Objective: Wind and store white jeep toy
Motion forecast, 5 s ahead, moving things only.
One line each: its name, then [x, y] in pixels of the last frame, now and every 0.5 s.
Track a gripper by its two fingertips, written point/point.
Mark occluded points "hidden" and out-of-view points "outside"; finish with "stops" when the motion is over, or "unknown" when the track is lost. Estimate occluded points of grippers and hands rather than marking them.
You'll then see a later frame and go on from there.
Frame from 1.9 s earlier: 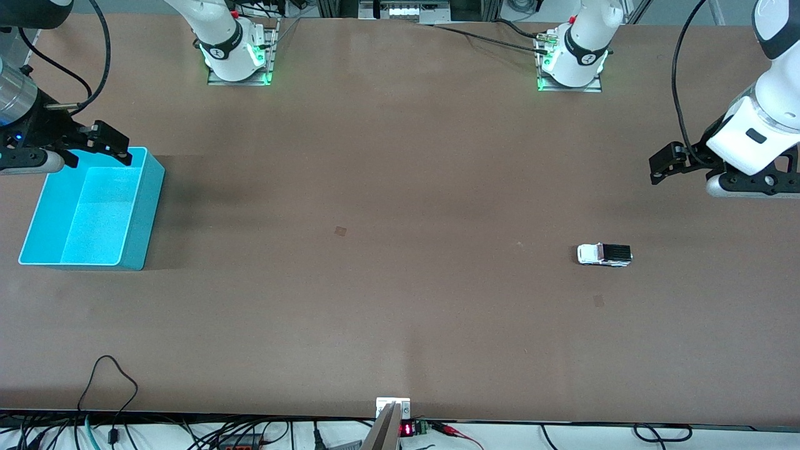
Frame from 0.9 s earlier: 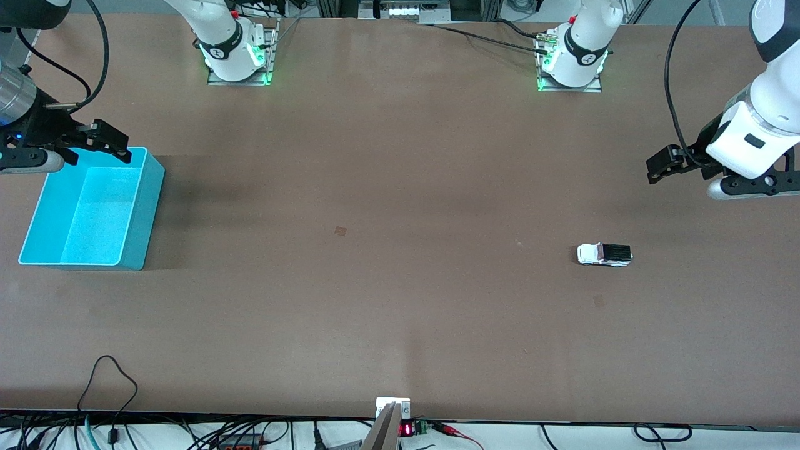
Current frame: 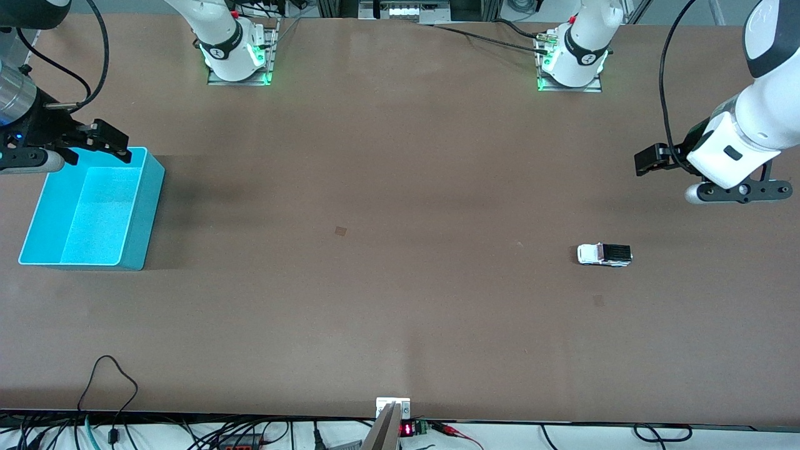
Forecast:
white toy jeep: [605, 255] [605, 255] [605, 255] [605, 255] [605, 255] [605, 255] [612, 254] [620, 252] [630, 251] [664, 250] [673, 248]
robot's left gripper: [640, 170]/[688, 169] [639, 163]/[685, 180] [637, 158]/[671, 187] [630, 205]/[647, 240] [613, 229]/[619, 263] [606, 235]/[612, 265] [604, 243]/[607, 259] [604, 242]/[607, 259] [632, 241]/[636, 258] [667, 240]/[670, 257] [675, 240]/[678, 257]

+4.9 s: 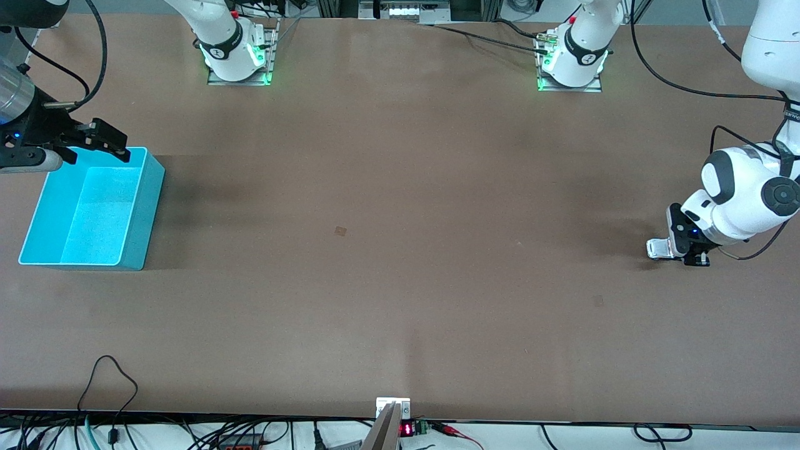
white toy jeep: [674, 249] [671, 248] [653, 246] [603, 246] [535, 245] [459, 245] [381, 244] [316, 244] [265, 244] [244, 244] [241, 244]
robot's left gripper: [675, 240]/[678, 257] [670, 231]/[674, 259] [681, 224]/[686, 258] [690, 214]/[700, 253] [671, 208]/[694, 247] [649, 187]/[689, 216] [664, 183]/[713, 190] [666, 168]/[713, 174] [663, 157]/[711, 163] stops
robot's right gripper: [77, 160]/[126, 158] [78, 160]/[126, 158] [77, 159]/[126, 158] [77, 159]/[125, 157] [77, 159]/[125, 157] [77, 159]/[126, 157] [78, 159]/[126, 157] [82, 160]/[129, 155] [108, 182]/[150, 164] [156, 217]/[183, 187] [206, 244]/[221, 212]

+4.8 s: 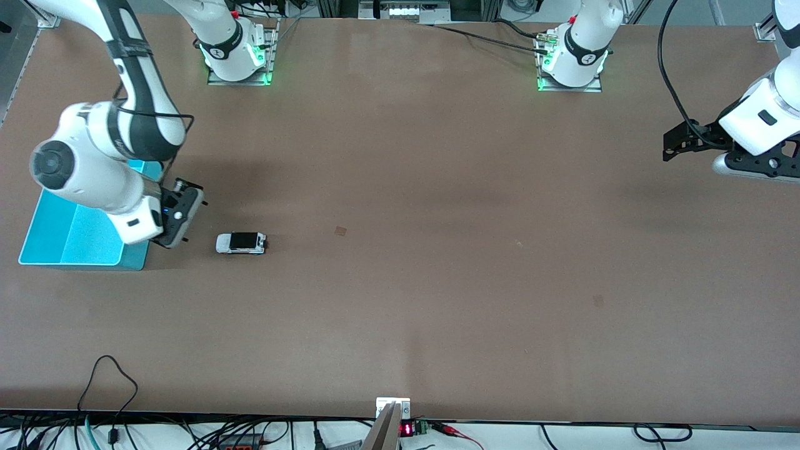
white toy jeep: [241, 244] [241, 244] [241, 244] [239, 244] [217, 242] [156, 228] [99, 207] [92, 193] [112, 195] stops
robot's right gripper: [183, 237]/[202, 204] [226, 253]/[240, 221] [236, 261]/[249, 231] [241, 257]/[249, 238] [218, 252]/[228, 235] [146, 233]/[163, 220] [83, 215]/[105, 209] [82, 200]/[102, 199] [100, 203]/[119, 203] [102, 203]/[124, 203] [81, 203]/[117, 201]

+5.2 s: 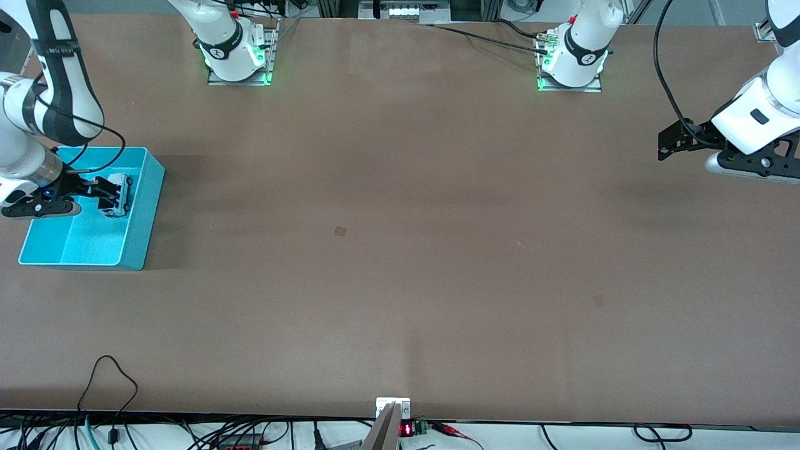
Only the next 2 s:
robot's right gripper: [74, 203]/[113, 200] [67, 203]/[110, 195] [80, 190]/[123, 184] [86, 167]/[131, 163] [75, 155]/[123, 150]

